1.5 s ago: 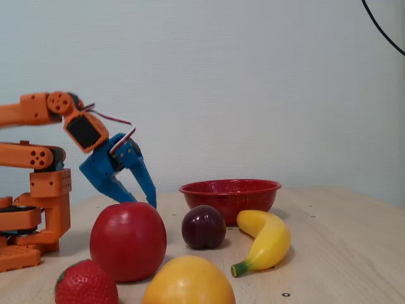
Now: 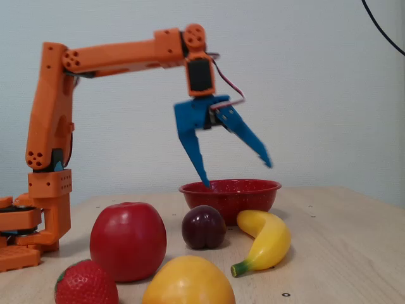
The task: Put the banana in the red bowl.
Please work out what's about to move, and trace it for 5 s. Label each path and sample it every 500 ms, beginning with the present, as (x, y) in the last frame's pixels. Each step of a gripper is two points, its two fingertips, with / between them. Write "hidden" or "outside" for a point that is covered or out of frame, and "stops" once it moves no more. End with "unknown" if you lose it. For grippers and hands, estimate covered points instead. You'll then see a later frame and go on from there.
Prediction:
yellow banana: (265, 241) (265, 241) (265, 241) (265, 241) (265, 241) (265, 241) (265, 241) (265, 241) (261, 239) (260, 224) (260, 207)
blue gripper: (209, 187)/(271, 167) (230, 216)/(304, 189) (241, 235)/(320, 206) (247, 248)/(325, 220) (249, 248)/(327, 219) (249, 248)/(319, 229) (249, 248)/(306, 239) (250, 248)/(299, 246) (251, 248)/(292, 249) (252, 232)/(292, 234) (253, 214)/(294, 215)

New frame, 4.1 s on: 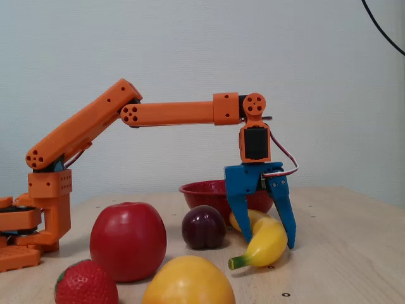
yellow banana: (261, 238) (260, 220) (261, 204) (263, 176) (257, 144) (240, 147) (226, 168) (223, 179) stops
blue gripper: (252, 248)/(291, 249) (252, 229)/(292, 230) (254, 211)/(296, 212) (258, 185)/(302, 182) (256, 160)/(293, 146) (244, 163)/(268, 143) (227, 180)/(252, 159) (225, 165)/(244, 150) (229, 140)/(238, 133) (206, 147)/(209, 141) (183, 184)/(185, 177)

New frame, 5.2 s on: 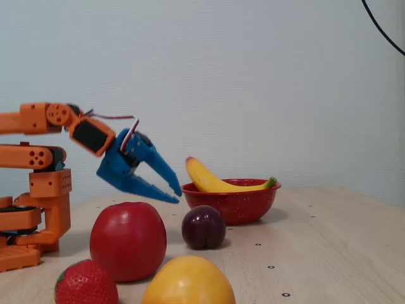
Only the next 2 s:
blue gripper: (178, 202)/(180, 196) (185, 196)/(187, 189) (178, 204)/(180, 198) (171, 213)/(173, 206) (164, 221)/(166, 215)

